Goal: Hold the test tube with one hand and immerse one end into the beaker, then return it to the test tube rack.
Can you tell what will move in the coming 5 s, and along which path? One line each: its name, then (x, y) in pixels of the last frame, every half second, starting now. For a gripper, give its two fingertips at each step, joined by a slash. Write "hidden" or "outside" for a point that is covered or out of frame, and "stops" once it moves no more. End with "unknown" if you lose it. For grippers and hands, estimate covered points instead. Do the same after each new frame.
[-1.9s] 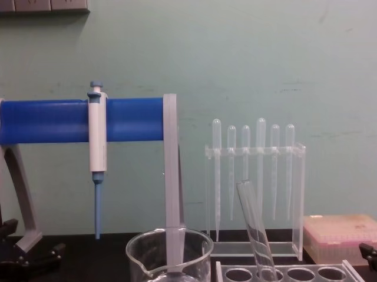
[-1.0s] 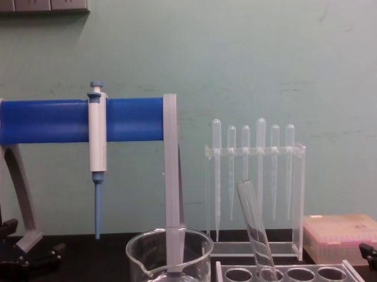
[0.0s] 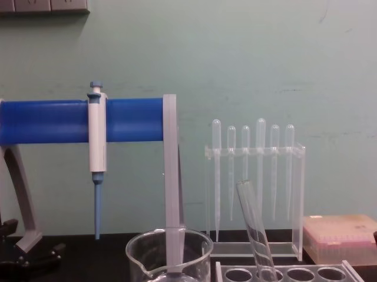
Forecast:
clear glass test tube: (262, 251) (262, 251) (262, 251) (262, 251) (262, 251) (262, 251) (268, 243) (272, 193) (272, 180) stops
robot's right gripper: outside (300, 243)/(340, 206) (238, 239)/(273, 211) (234, 243)/(265, 218) (231, 253)/(261, 225) (234, 233)/(254, 216) (246, 218)/(253, 212) (254, 150)/(262, 146) (252, 139)/(261, 135) stops

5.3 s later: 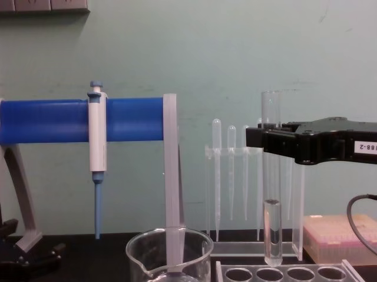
clear glass test tube: (272, 179) (272, 179) (272, 179) (272, 179) (272, 179) (272, 179) (272, 179) (272, 179) (255, 161) (217, 133) (200, 172)
robot's right gripper: (253, 139)/(262, 134) (253, 139)/(262, 134) (253, 139)/(262, 134) (253, 139)/(262, 134) (253, 139)/(262, 134) (253, 139)/(262, 134) (253, 139)/(262, 134) (253, 139)/(262, 134) (250, 130)/(259, 126) (182, 84)/(192, 81) (149, 150)/(159, 145)

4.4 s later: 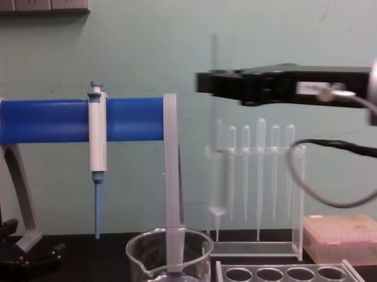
clear glass test tube: (220, 125) (204, 164) (187, 204) (174, 235) stops
robot's right gripper: (196, 84)/(206, 81) (147, 130)/(158, 125) (155, 197)/(166, 191) (155, 201)/(166, 195) stops

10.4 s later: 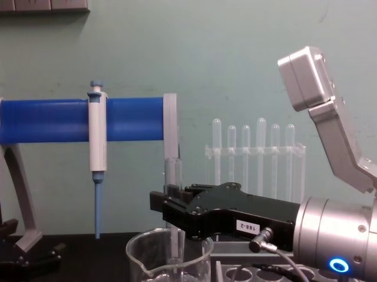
clear glass test tube: (174, 235) (174, 235) (174, 235) (174, 235) (188, 137) (268, 151) (280, 194) (275, 221) (266, 242) (262, 251) (259, 254)
robot's right gripper: (156, 201)/(166, 194) (156, 201)/(166, 194) (156, 201)/(166, 194) (156, 200)/(166, 194) (170, 95)/(181, 91) (248, 108)/(259, 103) (259, 152)/(270, 147) (253, 181)/(263, 175) (245, 207)/(254, 200) (238, 235)/(251, 222) (288, 257)/(322, 225)

